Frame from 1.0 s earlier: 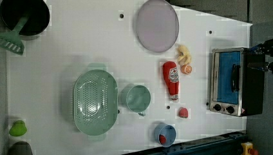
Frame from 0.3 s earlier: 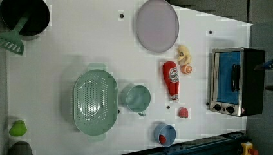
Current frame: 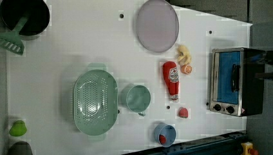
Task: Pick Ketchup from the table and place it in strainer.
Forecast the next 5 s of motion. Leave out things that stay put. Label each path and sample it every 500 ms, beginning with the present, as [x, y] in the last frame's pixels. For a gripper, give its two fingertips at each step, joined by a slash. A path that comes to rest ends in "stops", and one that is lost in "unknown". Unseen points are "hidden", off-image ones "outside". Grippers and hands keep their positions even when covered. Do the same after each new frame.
red plush ketchup bottle: [171, 79] [171, 79] [171, 79] [171, 79] [171, 79] [173, 81] [180, 82] [190, 82] [166, 90] [114, 102] [103, 102]
black two-finger gripper: [247, 60]/[255, 76] [208, 68]/[224, 72] [187, 72]/[205, 72] [175, 77]/[191, 76] [165, 82]/[179, 80] [167, 83]/[177, 82] [174, 84]/[185, 83] [182, 84]/[194, 84] [156, 92]/[169, 92] [106, 102]/[118, 103] [106, 95]/[122, 96]

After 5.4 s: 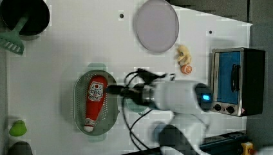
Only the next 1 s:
black two-finger gripper: [105, 89]/[125, 92] [169, 71]/[186, 85] [232, 68]/[243, 90]

